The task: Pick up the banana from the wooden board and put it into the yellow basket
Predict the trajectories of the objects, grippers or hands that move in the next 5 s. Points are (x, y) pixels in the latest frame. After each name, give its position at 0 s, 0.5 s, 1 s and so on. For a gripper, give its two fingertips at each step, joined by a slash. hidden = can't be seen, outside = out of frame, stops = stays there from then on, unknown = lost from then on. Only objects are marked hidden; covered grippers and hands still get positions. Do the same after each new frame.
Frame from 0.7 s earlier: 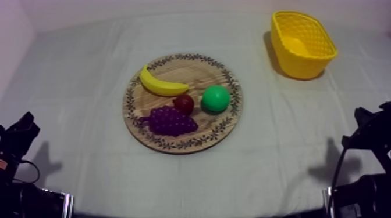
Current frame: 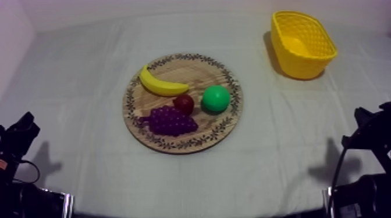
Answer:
robot's right gripper: (358, 111)/(358, 111) (358, 111)/(358, 111) (358, 111)/(358, 111) (359, 111)/(359, 111) (361, 87)/(361, 86) (336, 12)/(336, 11) outside (190, 18)/(191, 18) (181, 42)/(192, 28) (165, 65)/(186, 35) (153, 88)/(170, 64)

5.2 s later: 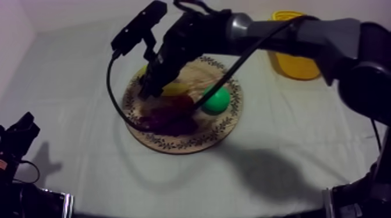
yellow banana: (161, 85) (161, 85) (166, 82) (178, 41) (226, 43) (274, 45) (302, 47) (301, 48) stops
robot's right gripper: (149, 90)/(165, 67) (153, 93)/(166, 75) (158, 86)/(165, 75) (168, 47)/(177, 37) (227, 16)/(239, 10) (296, 25)/(307, 22) (306, 27)/(317, 25) (301, 37)/(316, 34) (336, 32)/(338, 33) (343, 86)/(343, 86) (353, 114)/(353, 114)

